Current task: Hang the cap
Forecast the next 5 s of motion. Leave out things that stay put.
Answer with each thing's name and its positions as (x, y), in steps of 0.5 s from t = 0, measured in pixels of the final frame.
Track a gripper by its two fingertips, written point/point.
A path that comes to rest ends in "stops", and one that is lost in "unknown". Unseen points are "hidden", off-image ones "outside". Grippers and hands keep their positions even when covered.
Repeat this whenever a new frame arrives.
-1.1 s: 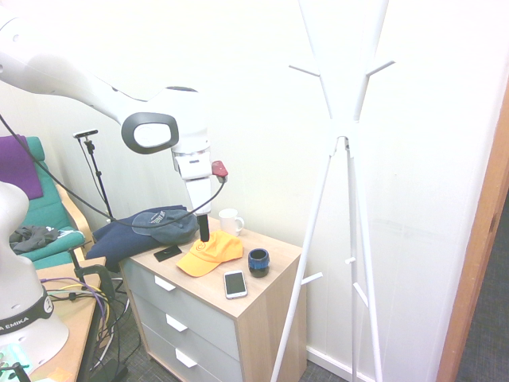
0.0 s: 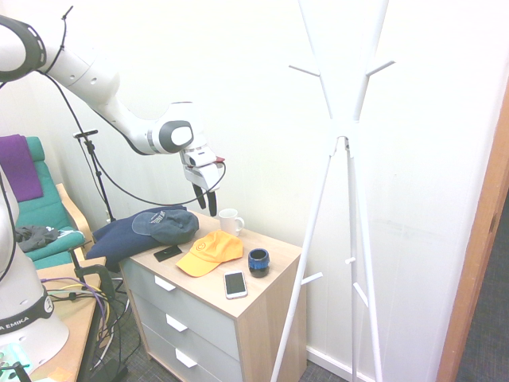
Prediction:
yellow baseball cap: (210, 253) (210, 253) (210, 253) (211, 254) (212, 255) (212, 256) (213, 255) (230, 228) (252, 165) (265, 103) (257, 70)
gripper: (215, 214)/(205, 207) (216, 228)/(204, 223) (224, 229)/(212, 225) (230, 236)/(218, 232) (231, 237)/(221, 234) (228, 237)/(224, 236) (228, 234)/(227, 234) (226, 203)/(225, 203) (244, 134)/(243, 135) (260, 63)/(260, 66) (240, 22)/(241, 25)

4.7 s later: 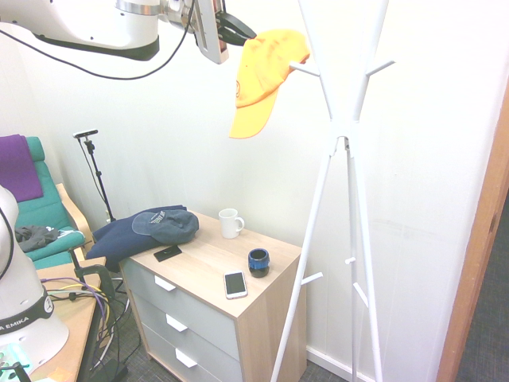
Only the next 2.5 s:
yellow baseball cap: (265, 78) (251, 64) (269, 100) (279, 116) (293, 124) (298, 125)
gripper: (254, 40)/(254, 43) (243, 28)/(243, 31) (253, 64)/(253, 67) (259, 88)/(259, 90) (262, 85)/(262, 91) (239, 102)/(235, 110)

